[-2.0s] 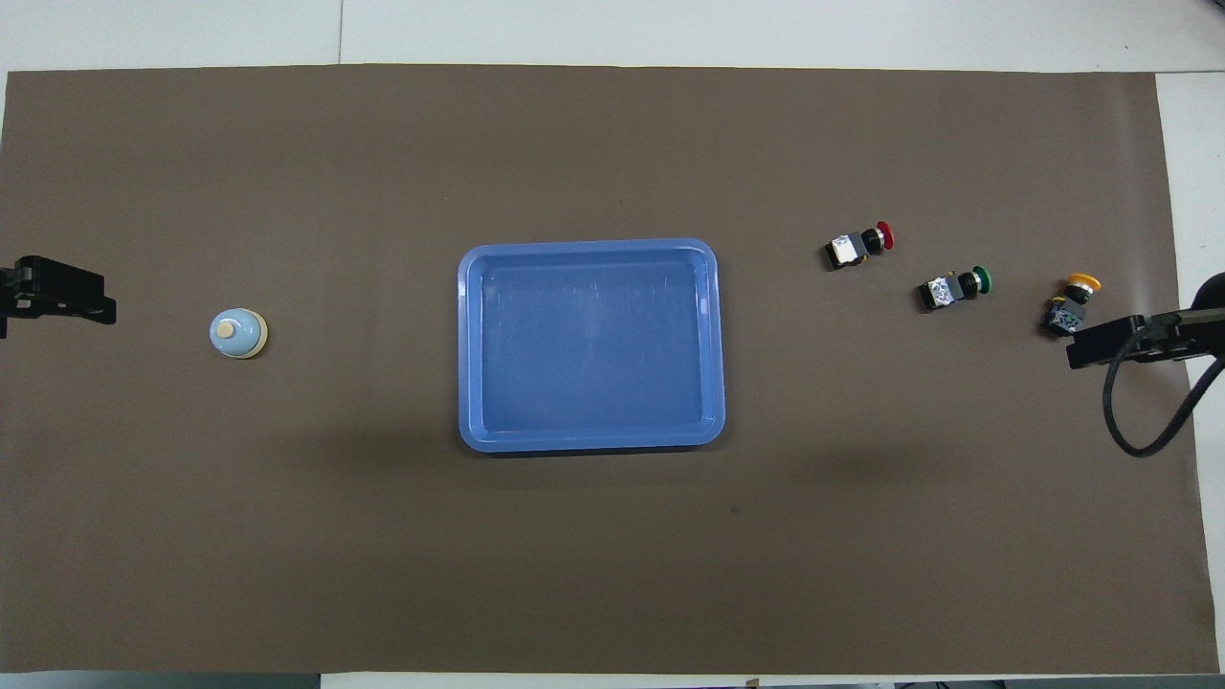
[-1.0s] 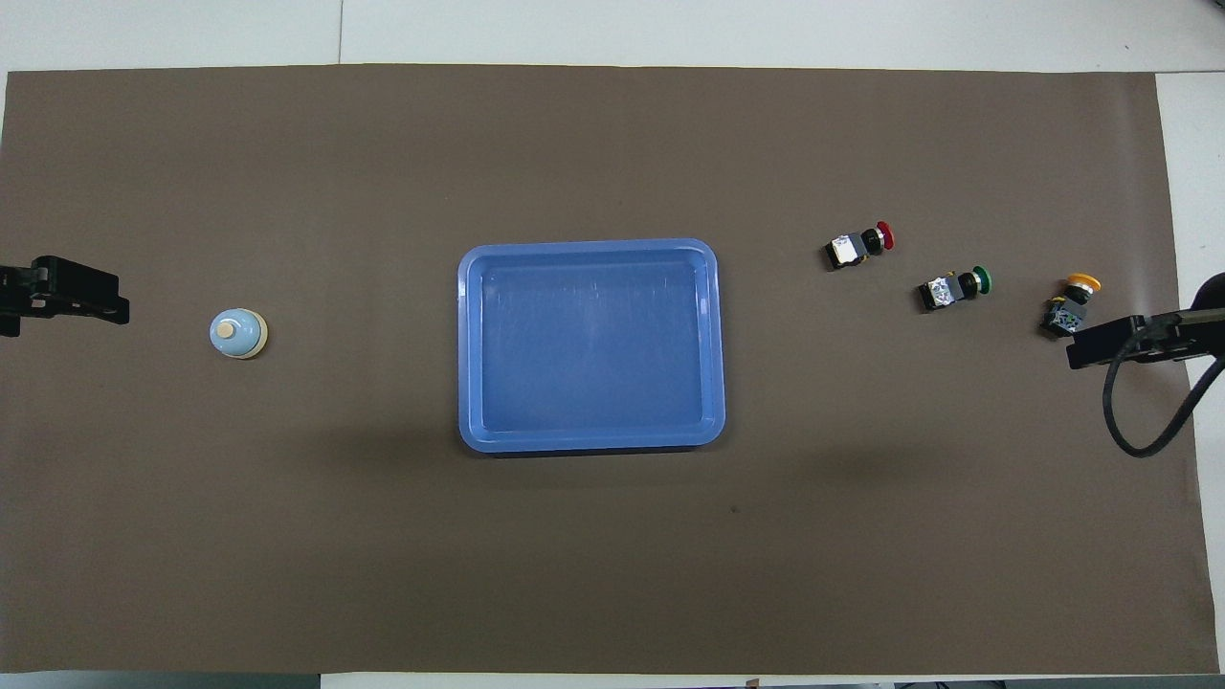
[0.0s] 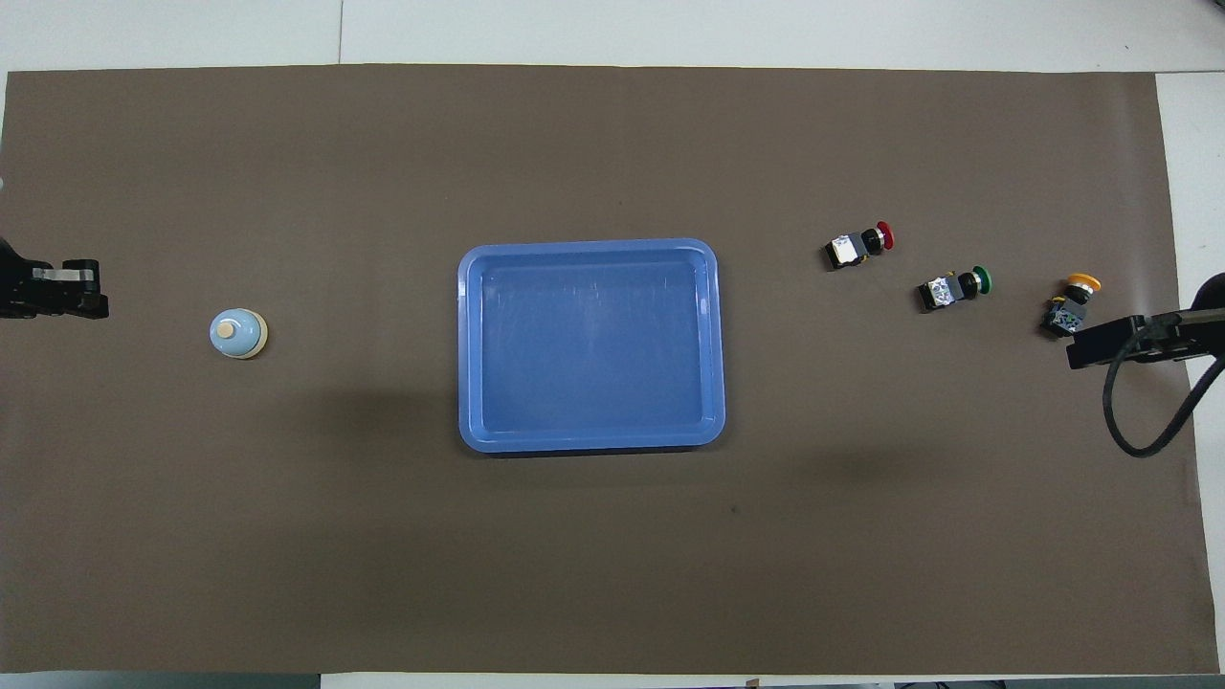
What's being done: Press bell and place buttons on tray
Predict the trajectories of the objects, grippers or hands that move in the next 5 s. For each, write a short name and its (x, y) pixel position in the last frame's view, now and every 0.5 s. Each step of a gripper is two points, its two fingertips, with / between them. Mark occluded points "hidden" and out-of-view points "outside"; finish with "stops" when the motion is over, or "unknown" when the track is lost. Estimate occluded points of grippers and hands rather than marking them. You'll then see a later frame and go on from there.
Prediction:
robot's left gripper: (106, 306)/(105, 306) (182, 326)/(181, 326) (204, 330)/(203, 331) (217, 327)/(216, 327) (218, 326)/(218, 326) (190, 299)/(161, 304) (171, 304)/(84, 317) (149, 330)/(54, 343) (144, 350)/(46, 363) (150, 350)/(53, 362) (152, 344)/(56, 356)
robot's right gripper: (1173, 347)/(1076, 355) (1173, 347)/(1076, 355) (1173, 347)/(1076, 355) (1173, 347)/(1076, 355) (1173, 347)/(1076, 355) (1173, 347)/(1076, 355) (1210, 346)/(1113, 350) (1173, 298)/(1086, 296) (1117, 308)/(1044, 290) (1128, 331)/(1062, 307) (1113, 316)/(1048, 292)

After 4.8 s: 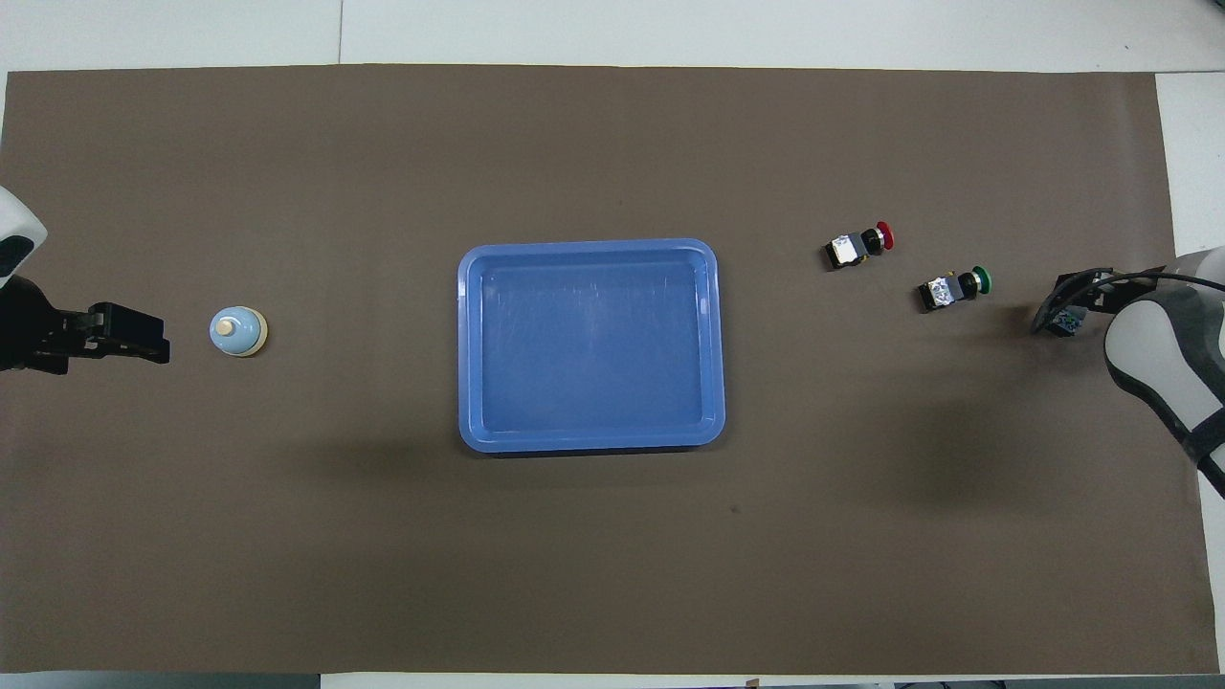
yellow push button: (1070, 304) (1071, 305) (1056, 302) (959, 291) (776, 339) (688, 360) (677, 362) stops
robot's right gripper: (1121, 321)/(1056, 297) (1106, 316)/(1043, 294) (1077, 313)/(1048, 307) (967, 290)/(935, 291) (744, 336)/(712, 344) (687, 360)/(658, 367) (700, 361)/(653, 371) (817, 318)/(745, 329) (980, 303)/(910, 308) (1001, 284)/(929, 284) (1031, 265)/(958, 247)

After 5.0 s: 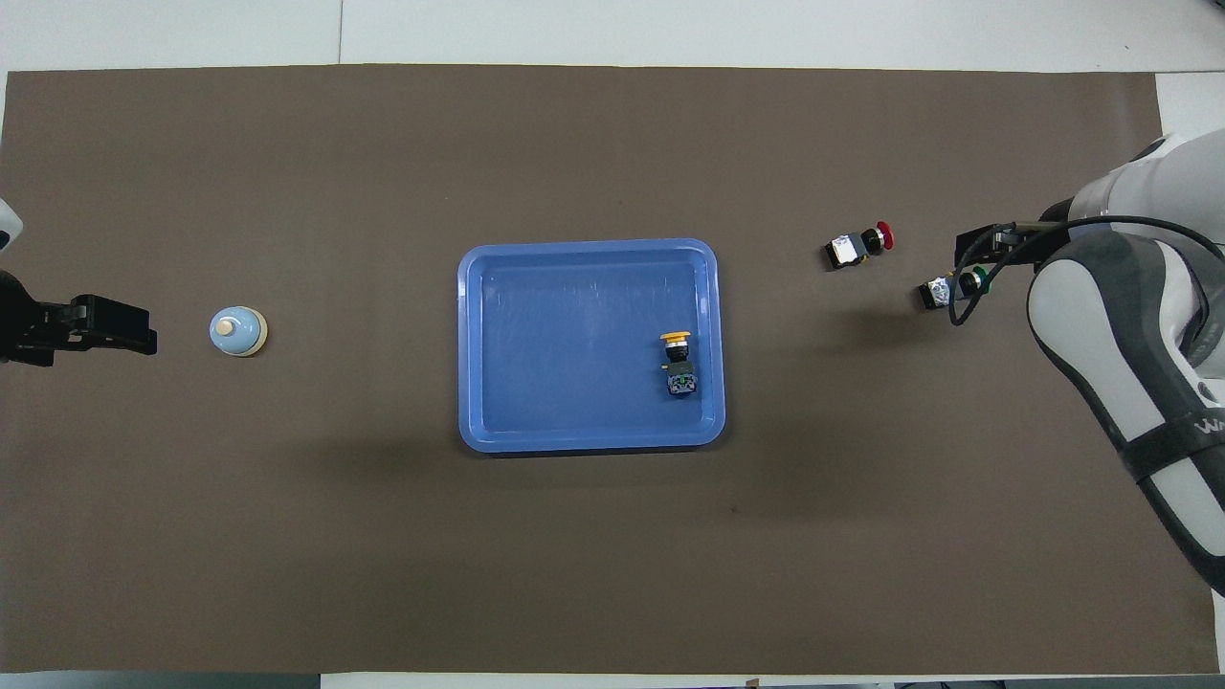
green push button: (955, 287) (955, 287) (955, 287) (956, 291) (943, 285) (862, 287) (715, 337) (613, 369) stops
robot's right gripper: (1030, 266)/(958, 246) (994, 293)/(946, 239) (967, 312)/(933, 254) (961, 315)/(938, 274) (953, 308)/(936, 284) (861, 292)/(833, 274) (679, 367)/(647, 358) (619, 367)/(588, 365) (640, 368)/(610, 368) (652, 360)/(583, 364) (812, 279)/(737, 268)

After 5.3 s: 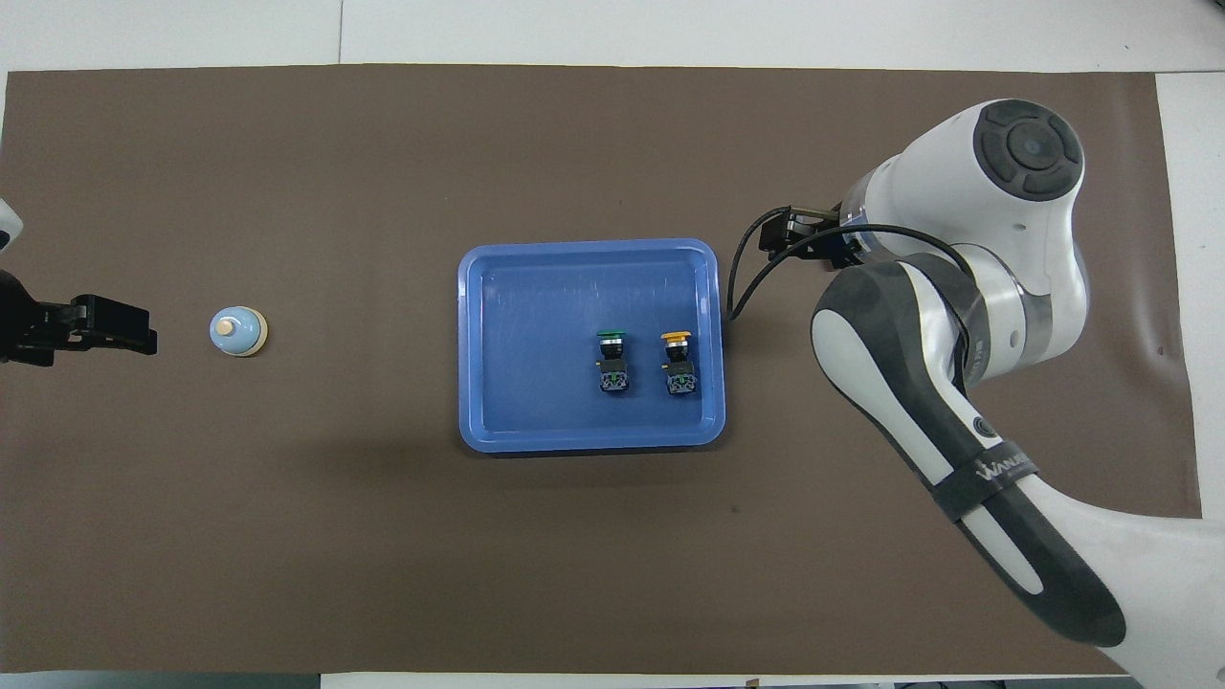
red push button: hidden (859, 245) (859, 245) (859, 245) (859, 245) (858, 247) (824, 248) hidden hidden hidden hidden
robot's right gripper: (856, 263)/(785, 246) (908, 251)/(837, 230) (890, 258)/(838, 206) (866, 274)/(838, 211) (875, 281)/(850, 220) (856, 278)/(835, 222) (813, 267)/(801, 241) (592, 337)/(566, 318) (582, 385)/(550, 386) (556, 370)/(524, 374) (541, 364)/(508, 369)

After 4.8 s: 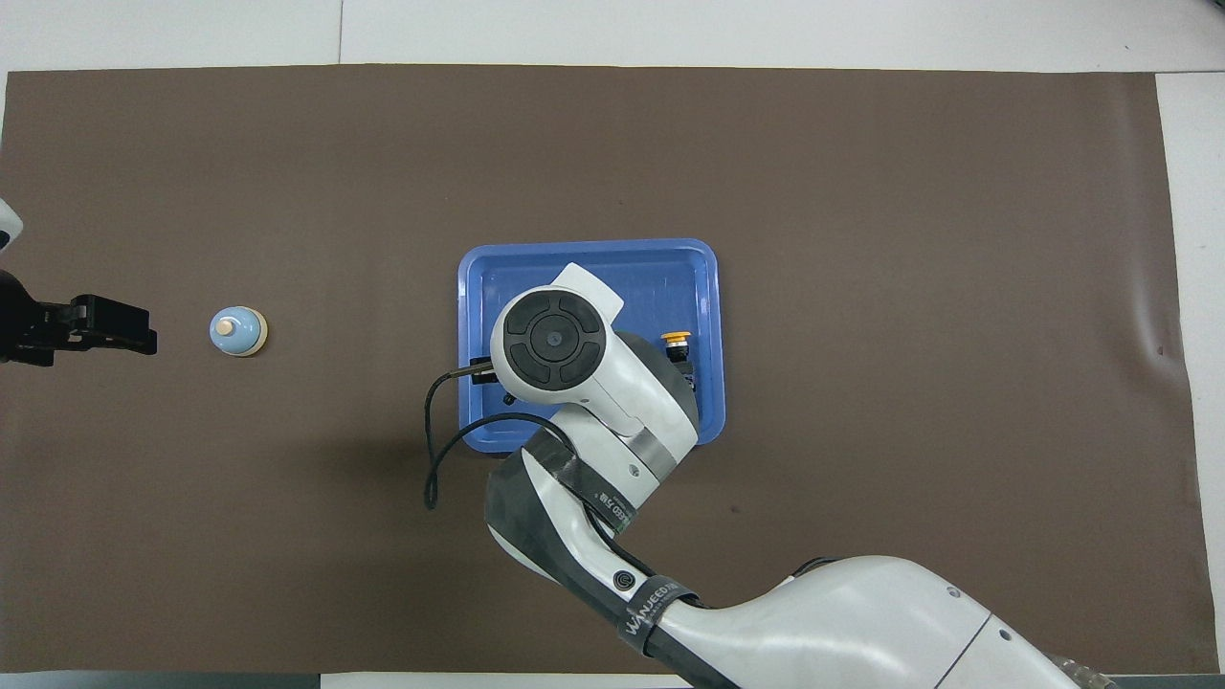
robot's left gripper: (141, 338)/(43, 351) (141, 338)/(43, 351) (141, 338)/(43, 351) (141, 338)/(43, 351) (141, 338)/(43, 351) (141, 338)/(43, 351) (134, 339)/(37, 355) (145, 340)/(84, 351) (161, 358)/(160, 358) (202, 333)/(202, 333) (202, 329)/(201, 329)
robot's right gripper: (546, 361)/(514, 366) (539, 370)/(499, 377) (560, 357)/(487, 368) (750, 263)/(666, 280) (990, 232)/(891, 233) (1075, 270)/(976, 267) (1125, 295)/(1022, 286) (1147, 302)/(1045, 289) (1150, 297)/(1048, 284) (1166, 308)/(1066, 292) (1169, 318)/(1069, 302)

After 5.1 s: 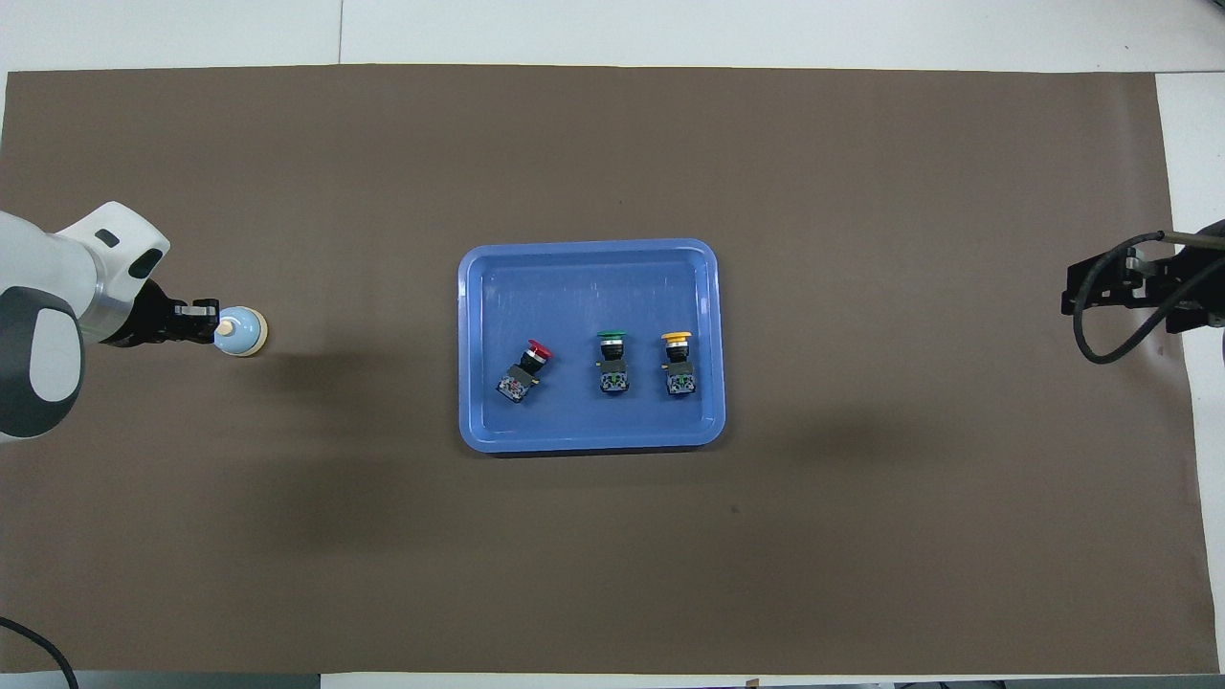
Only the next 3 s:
robot's left gripper: (205, 326)/(204, 326) (206, 318)/(205, 318) (214, 320)/(214, 320) (208, 295)/(168, 301) (155, 316)/(64, 328) (142, 339)/(46, 351) (159, 343)/(63, 351)

